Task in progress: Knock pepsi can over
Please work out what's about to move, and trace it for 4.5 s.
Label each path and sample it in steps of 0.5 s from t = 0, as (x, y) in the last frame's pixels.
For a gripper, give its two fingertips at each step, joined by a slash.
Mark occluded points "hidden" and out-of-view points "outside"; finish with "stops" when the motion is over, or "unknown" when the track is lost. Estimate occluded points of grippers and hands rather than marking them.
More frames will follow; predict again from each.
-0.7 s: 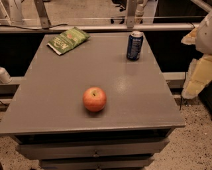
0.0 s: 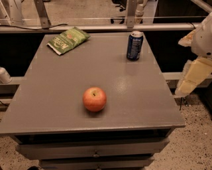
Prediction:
blue pepsi can: (135, 46) (135, 46) (135, 46) (135, 46) (134, 45) (122, 46) (108, 49) (98, 50) (97, 46) (96, 41)
robot gripper: (178, 95)/(179, 43) (158, 88)/(167, 46) (144, 79)/(158, 45) (132, 69)/(150, 42) (120, 61)/(141, 39) (107, 55)/(127, 34) (100, 54)/(118, 32) (97, 54)/(115, 32) (102, 56)/(118, 33) (113, 58)/(127, 34)

